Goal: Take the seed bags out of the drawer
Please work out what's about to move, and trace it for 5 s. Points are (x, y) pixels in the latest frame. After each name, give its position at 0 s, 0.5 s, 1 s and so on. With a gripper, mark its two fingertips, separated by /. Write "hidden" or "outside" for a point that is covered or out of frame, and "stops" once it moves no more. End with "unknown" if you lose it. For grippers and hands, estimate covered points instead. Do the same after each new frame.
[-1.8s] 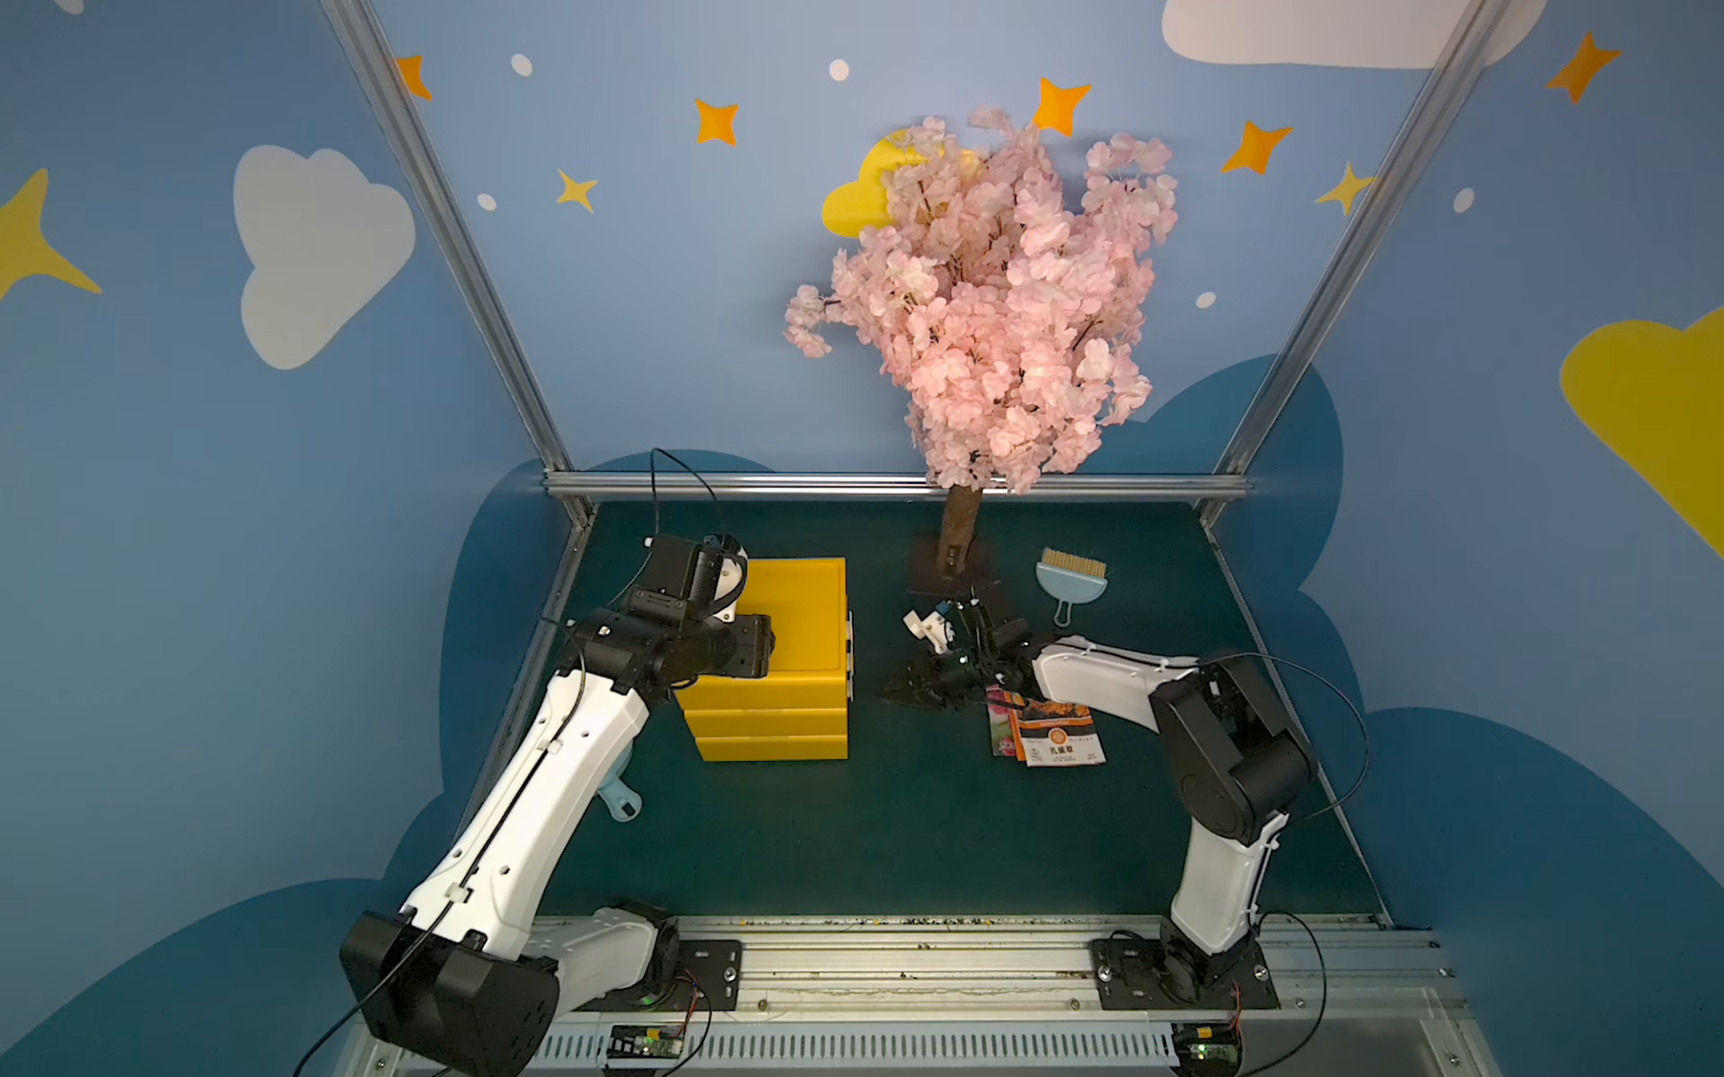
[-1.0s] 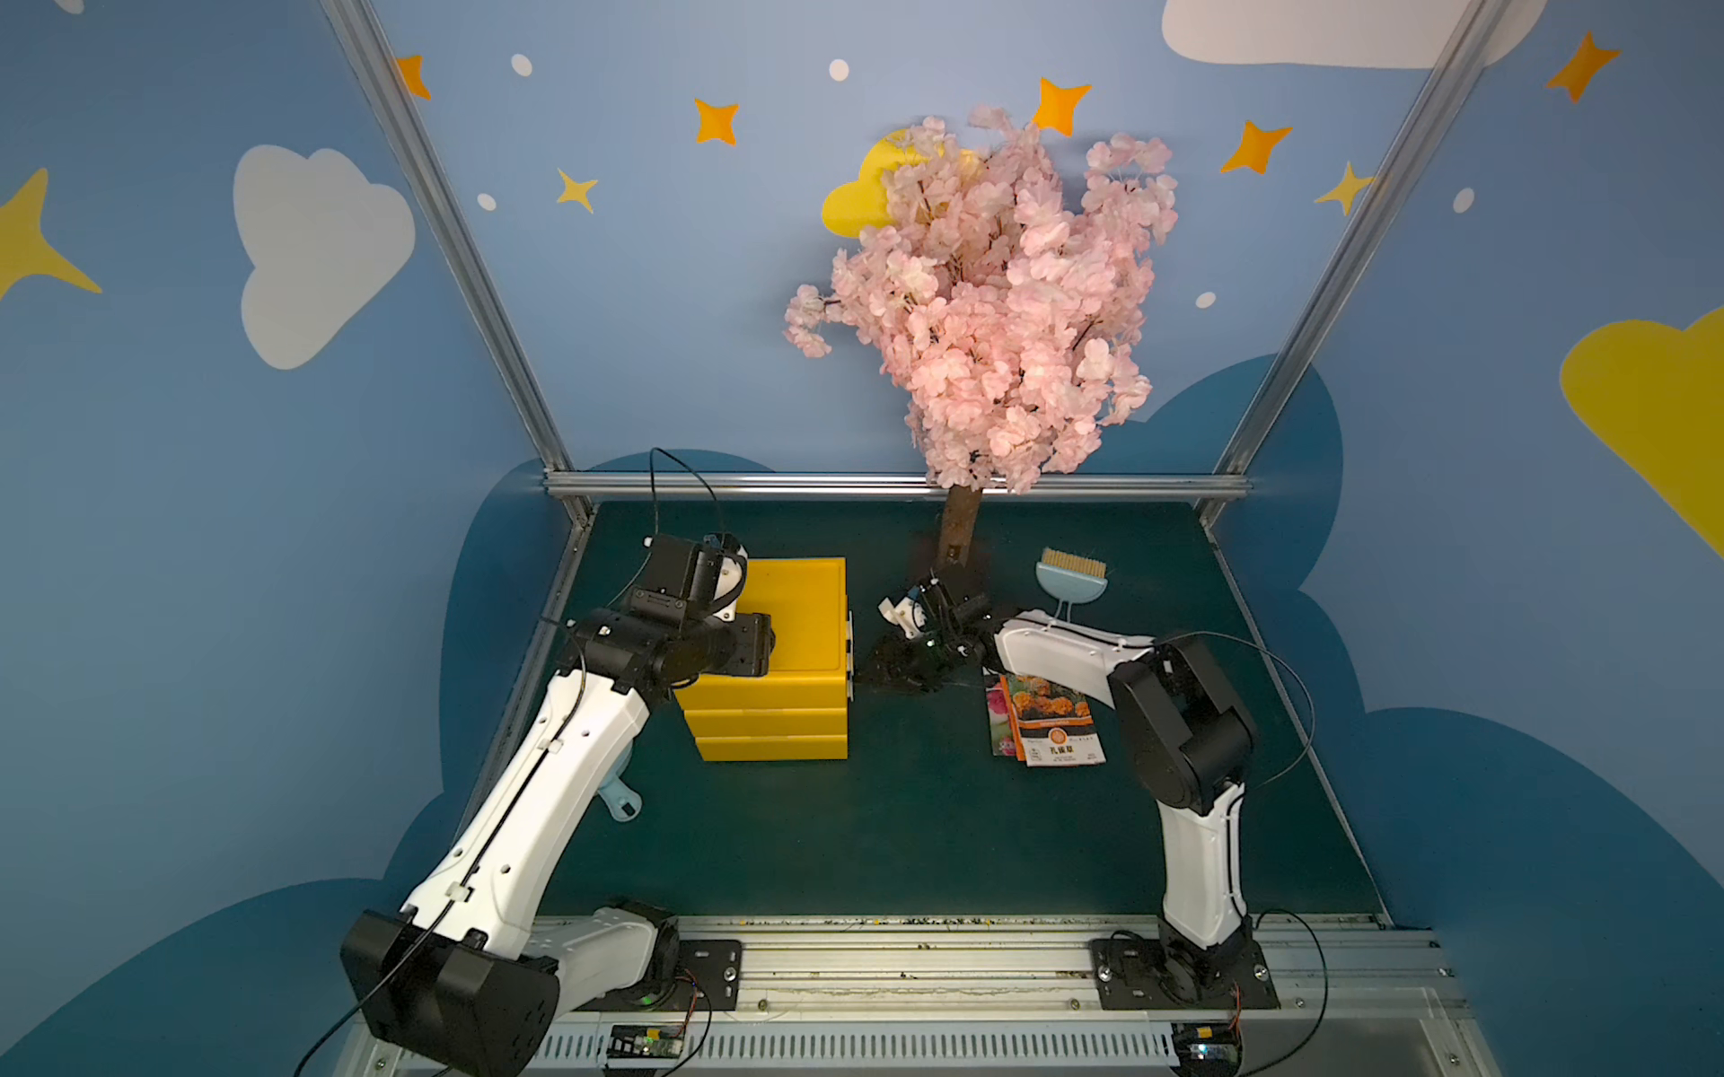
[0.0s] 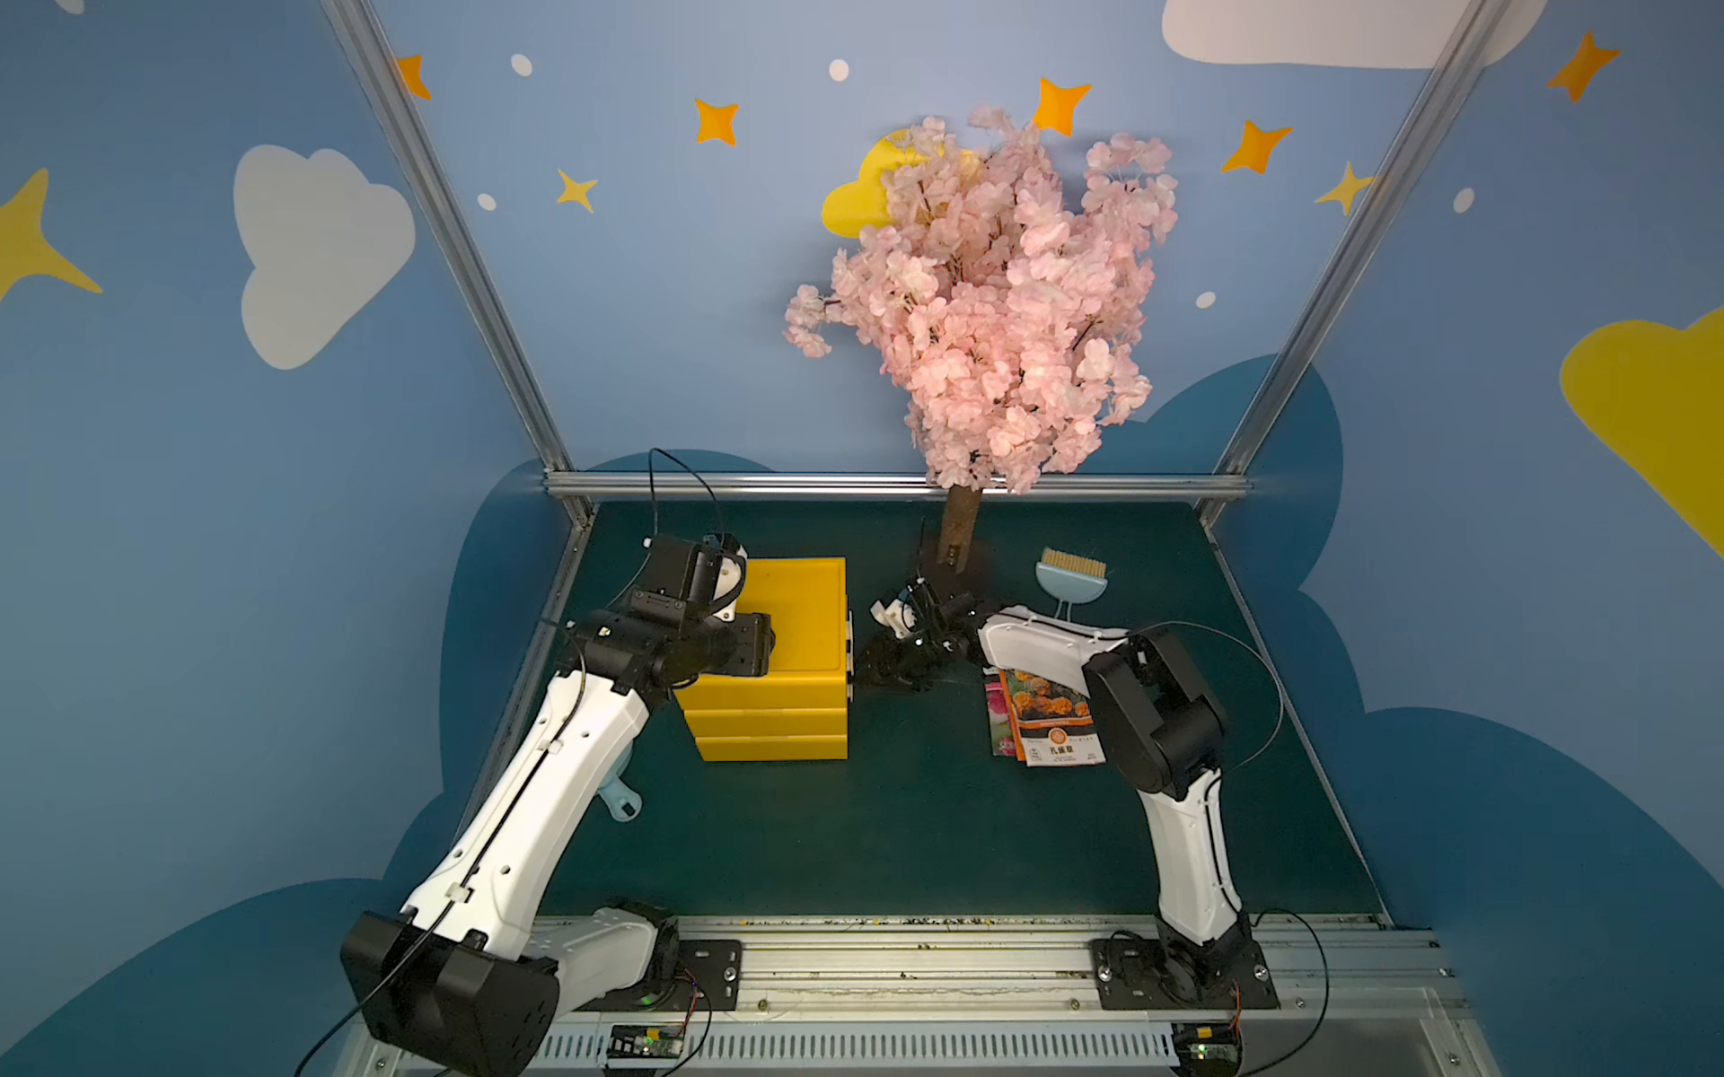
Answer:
yellow drawer: (789, 692) (792, 692) (814, 692) (836, 692) (858, 692) (879, 692) stops
right gripper: (854, 670)/(857, 684) (854, 676)/(857, 684) (879, 678)/(881, 686) (901, 677)/(904, 685) (922, 675)/(925, 683) (944, 673)/(947, 682) (933, 656)/(938, 666) (884, 665)/(892, 677) stops

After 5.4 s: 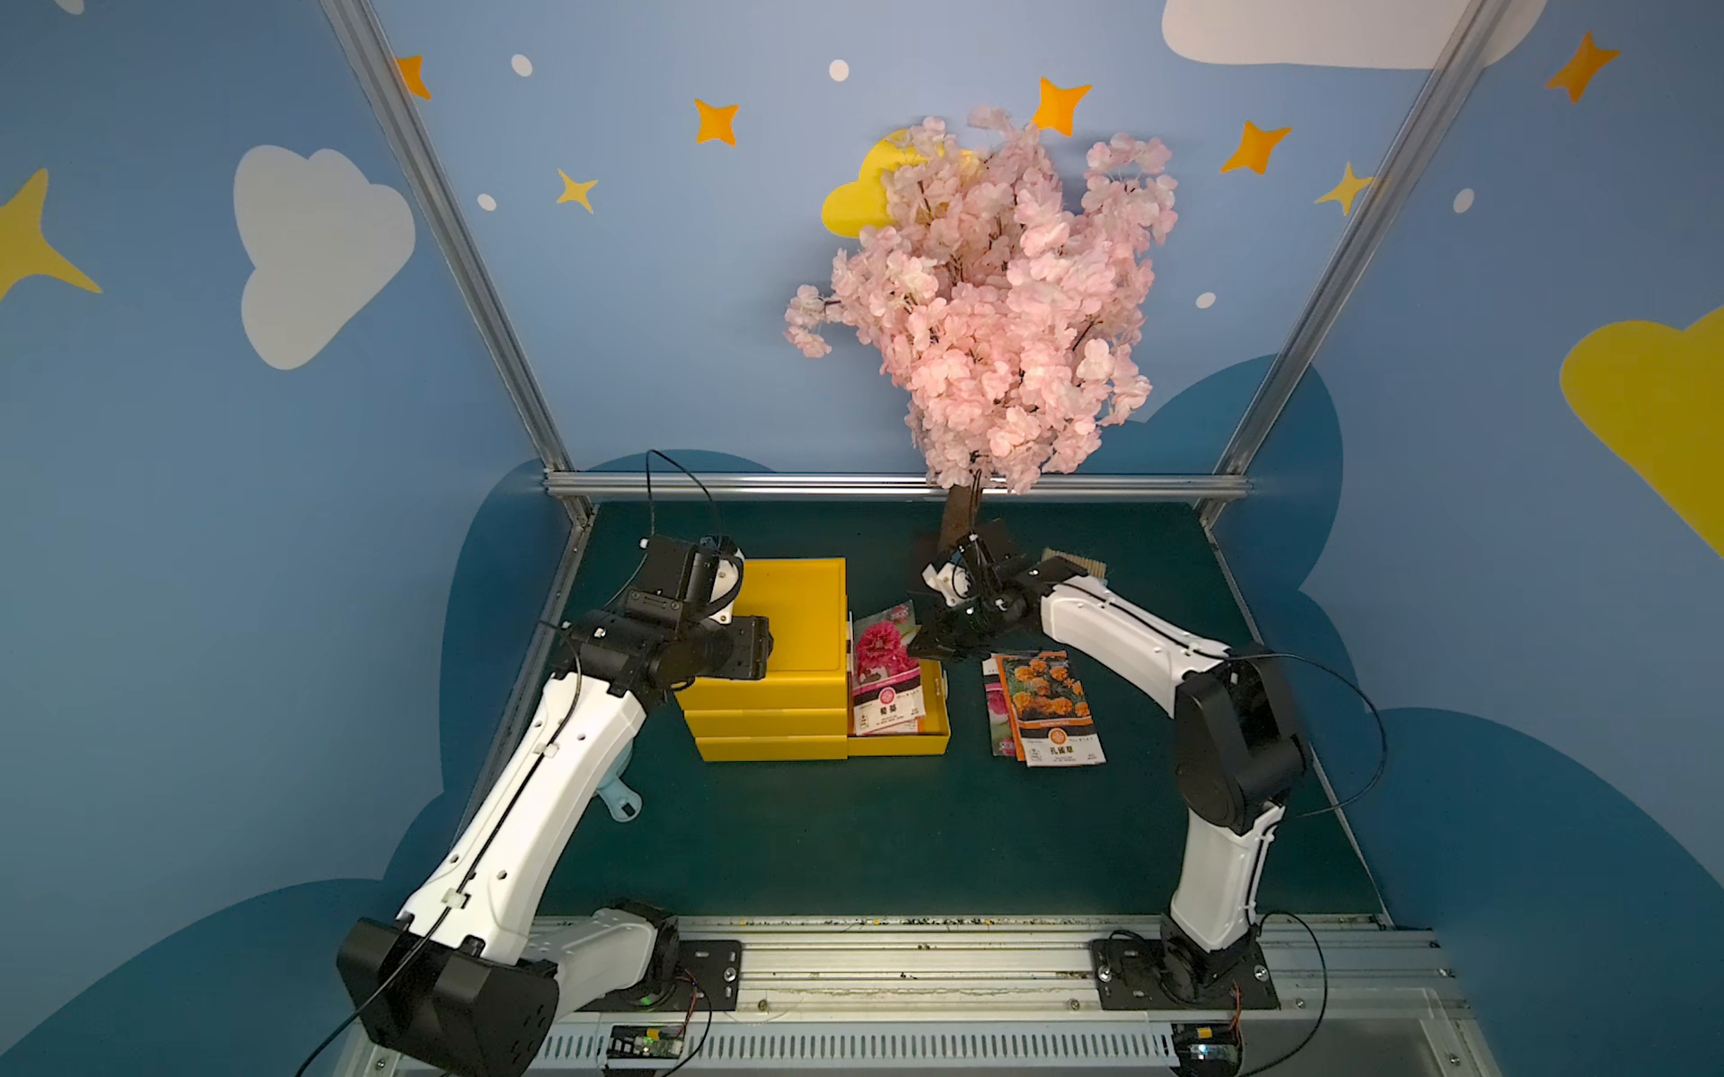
pink flower seed bag: (886, 670) (990, 658) (1039, 680) (1050, 699) stops
right gripper: (908, 644)/(910, 652) (1014, 638)/(1017, 647) (1061, 658)/(1064, 666) (1084, 667)/(1097, 685) (1034, 654)/(1043, 676) (910, 665)/(919, 687) (889, 673)/(897, 692) (868, 675)/(876, 690) stops

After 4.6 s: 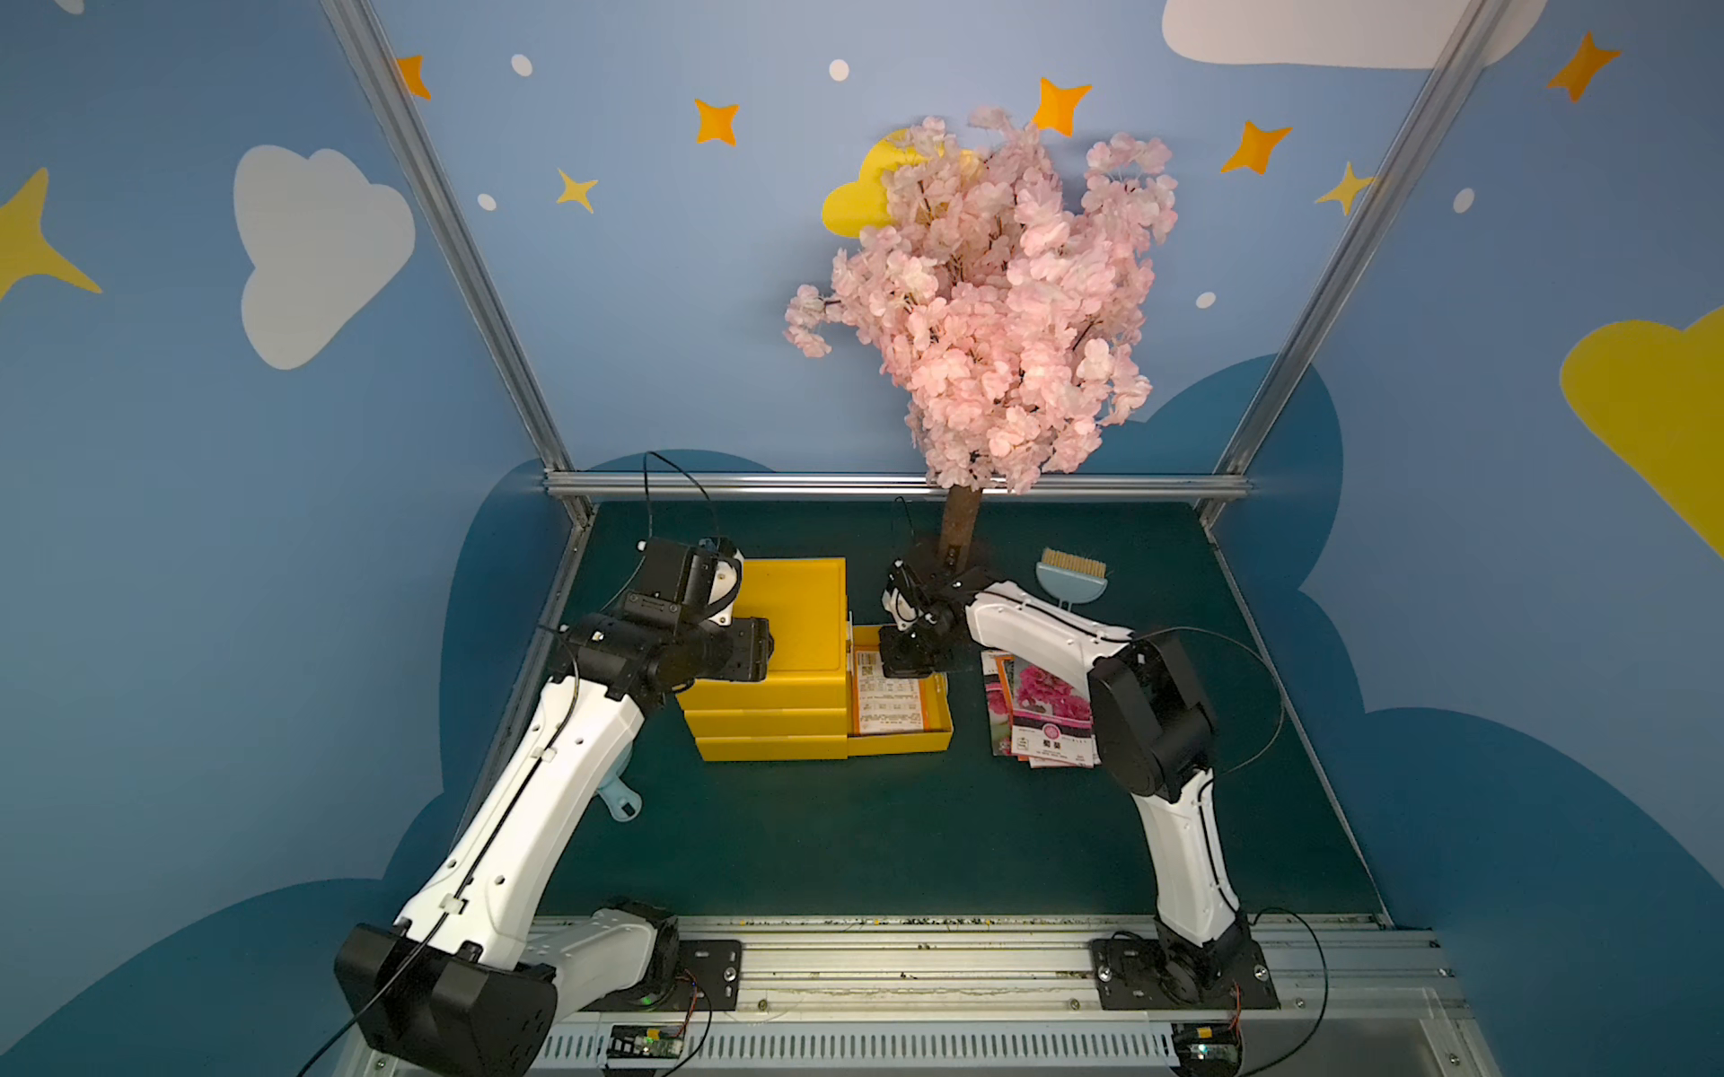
orange and white seed bag: (889, 692) (889, 692) (874, 693) (867, 695) (868, 695) (872, 695) (864, 695) (854, 695) stops

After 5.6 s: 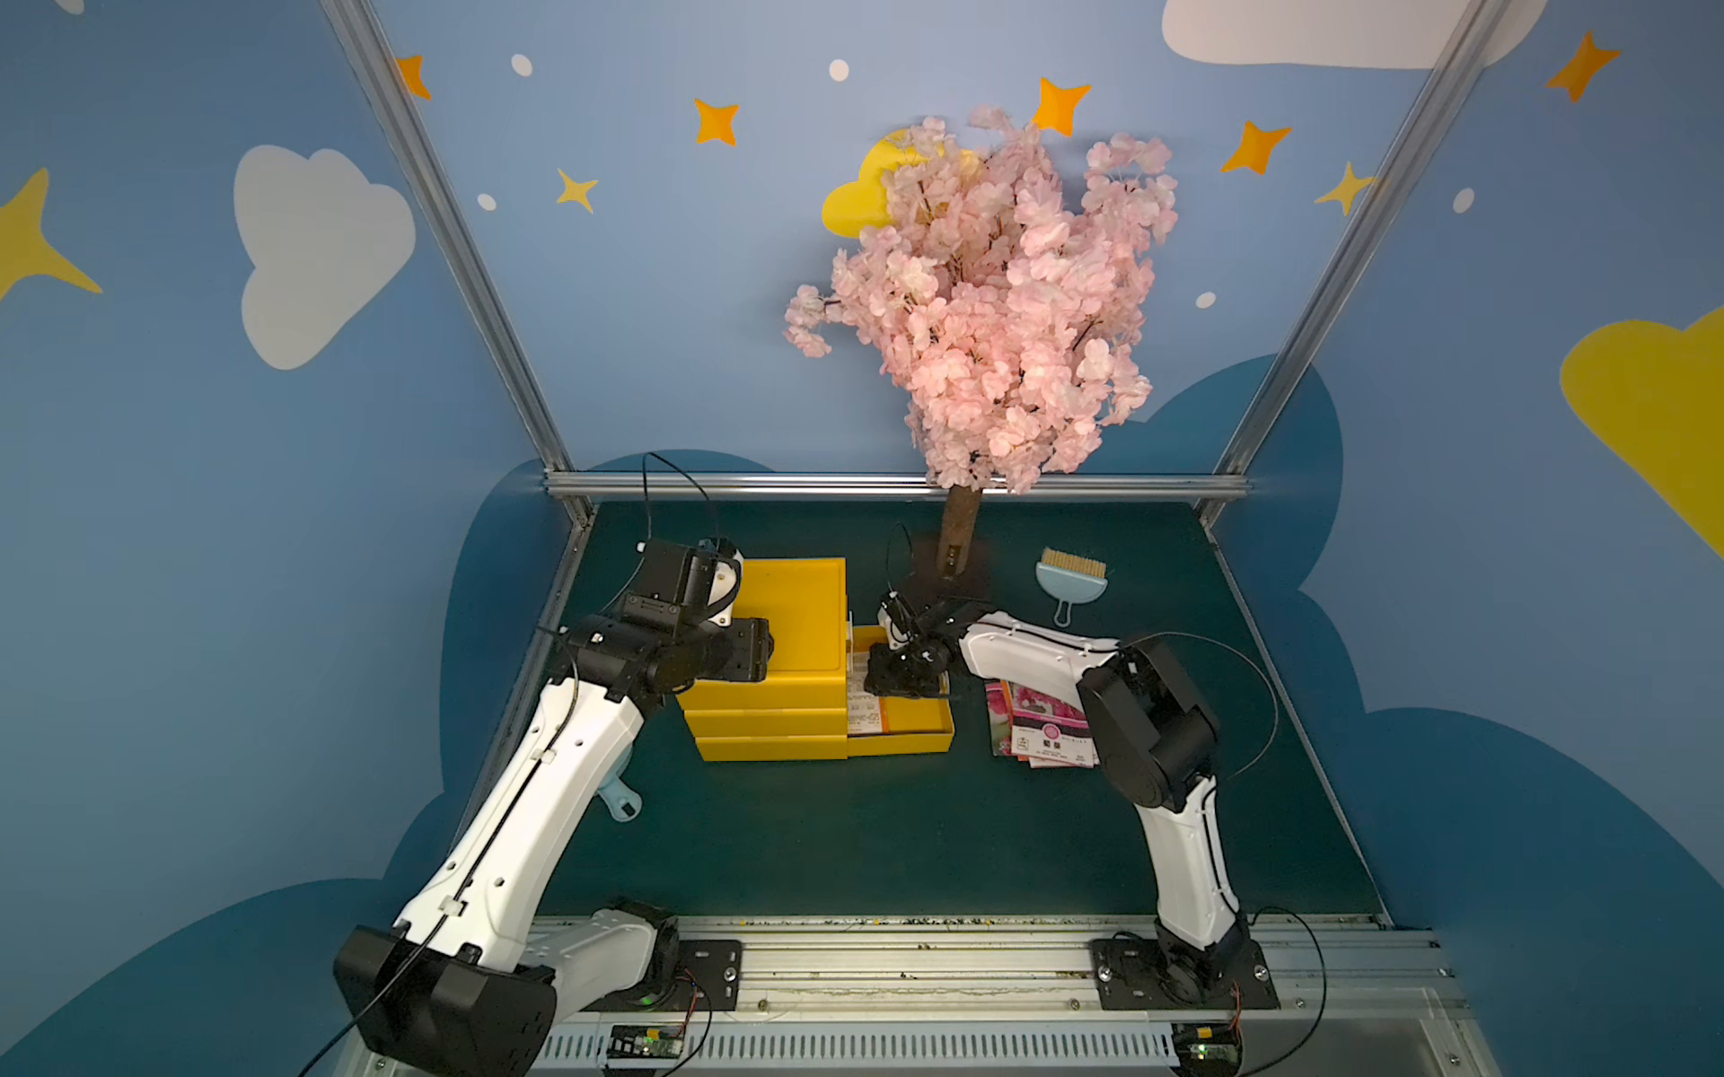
yellow drawer: (886, 689) (882, 689) (878, 689) (878, 689) (878, 689) (878, 689) (878, 689) (878, 689) (870, 690) (849, 692) (797, 689)
orange and white seed bag: (846, 695) (841, 695) (844, 691) (881, 674) (952, 667) (1023, 679) (1043, 700) stops
right gripper: (865, 684)/(875, 697) (862, 684)/(870, 694) (864, 677)/(869, 686) (897, 649)/(900, 657) (966, 640)/(969, 648) (1043, 650)/(1046, 658) (1065, 668)/(1069, 678) (1017, 679)/(1024, 691) (947, 693)/(952, 704) (910, 689)/(913, 700) (859, 689)/(862, 700)

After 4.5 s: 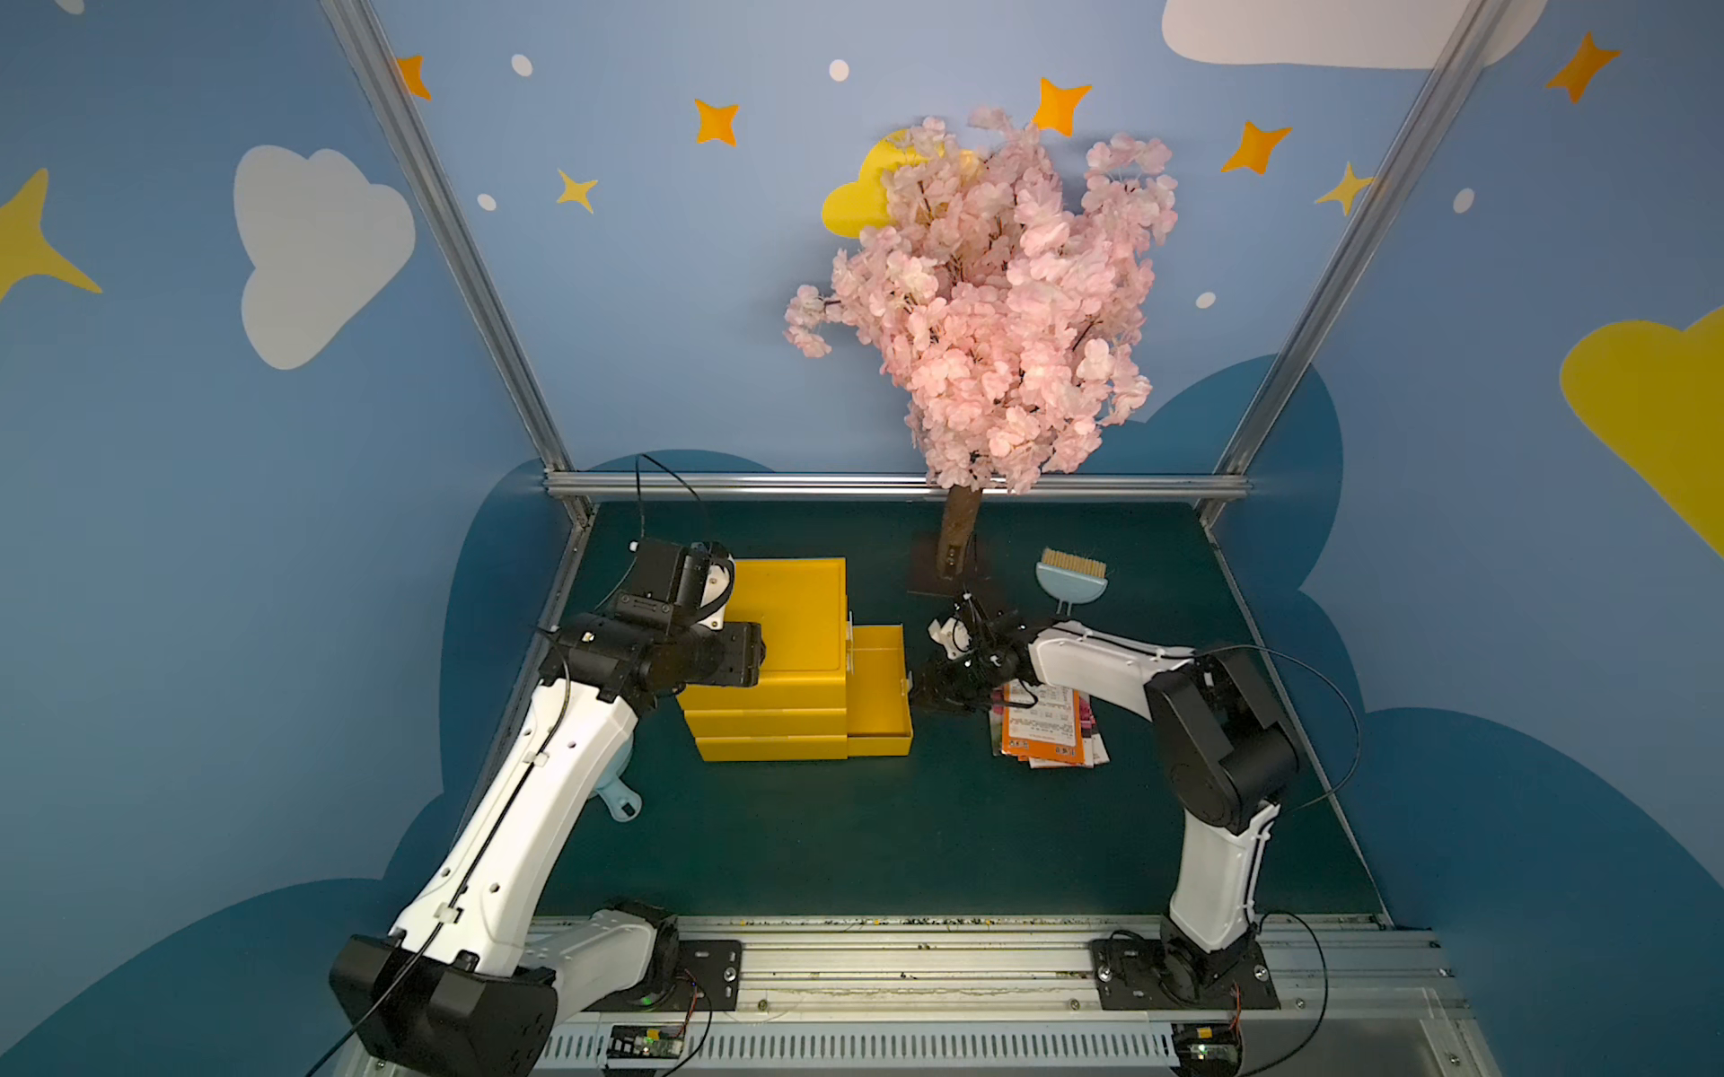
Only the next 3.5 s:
yellow drawer: (849, 692) (797, 689) (784, 684) (784, 684) (784, 684) (784, 684) (805, 679) (811, 677)
left gripper: (762, 657)/(762, 644) (760, 660)/(760, 646) (760, 660)/(760, 646) (714, 579)/(714, 565) (638, 576)/(630, 563) (668, 662)/(665, 649) (700, 697)/(698, 684) (711, 696)/(708, 682)
right gripper: (910, 689)/(913, 700) (859, 689)/(862, 700) (849, 681)/(851, 692) (894, 649)/(897, 660) (1032, 617)/(1034, 630) (1083, 622)/(1083, 635) (1099, 687)/(1099, 700) (1096, 688)/(1096, 701)

